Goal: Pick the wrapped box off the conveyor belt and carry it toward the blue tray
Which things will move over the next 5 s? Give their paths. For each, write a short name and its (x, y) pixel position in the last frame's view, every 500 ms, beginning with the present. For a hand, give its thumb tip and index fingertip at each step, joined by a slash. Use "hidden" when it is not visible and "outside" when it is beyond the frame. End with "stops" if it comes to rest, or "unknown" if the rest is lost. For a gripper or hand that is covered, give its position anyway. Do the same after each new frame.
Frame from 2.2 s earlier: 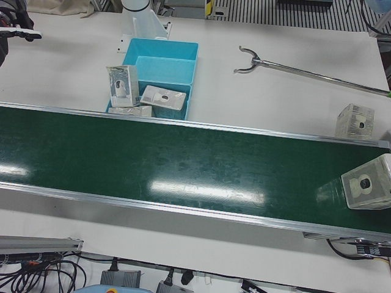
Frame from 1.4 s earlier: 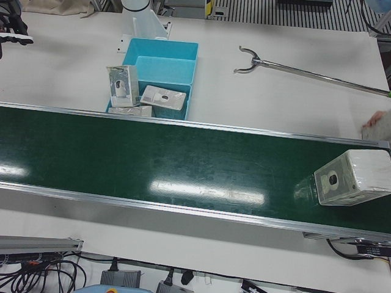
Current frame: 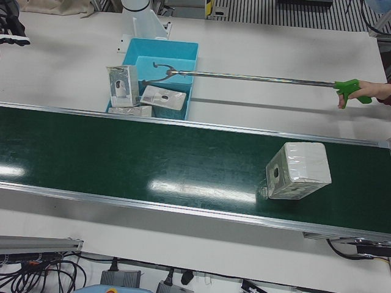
large wrapped white box: (298, 171) (275, 168) (254, 166) (235, 163) (215, 161) (193, 158) (171, 156) (153, 154) (135, 152) (116, 150) (99, 148)
metal reacher tool with green handle: (260, 79) (295, 65) (323, 63) (338, 84) (343, 92) (339, 89) (336, 90) (329, 97) (328, 94) (330, 87) (328, 85)
small wrapped printed box: (124, 87) (183, 65) (248, 63) (322, 95) (356, 114) (357, 122) (371, 128) stops
left robot hand: (0, 54)/(29, 42) (0, 53)/(23, 42) (0, 52)/(18, 42) outside outside outside outside outside outside outside outside
human hand on the right: (348, 96)/(340, 107) outside outside outside outside (359, 105)/(355, 112) outside outside outside outside outside

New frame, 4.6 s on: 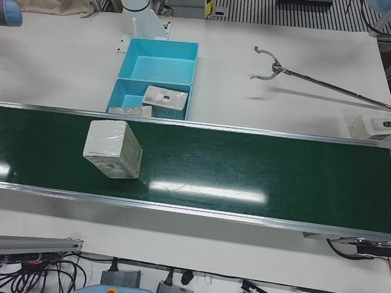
large wrapped white box: (114, 150) (96, 147) (78, 145) (61, 143) (41, 140) (25, 138) (13, 137) (7, 136) (3, 133) (11, 107) (21, 81)

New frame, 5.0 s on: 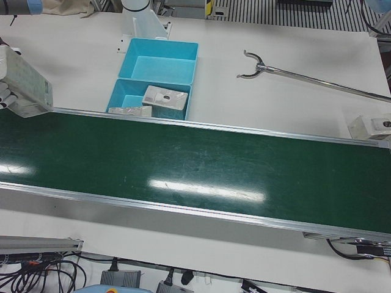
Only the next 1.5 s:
large wrapped white box: (20, 82) (53, 71) (82, 64) (91, 72)
left robot hand: (20, 52)/(7, 85) (55, 41)/(39, 73) (86, 31)/(70, 64) (96, 32)/(91, 69)

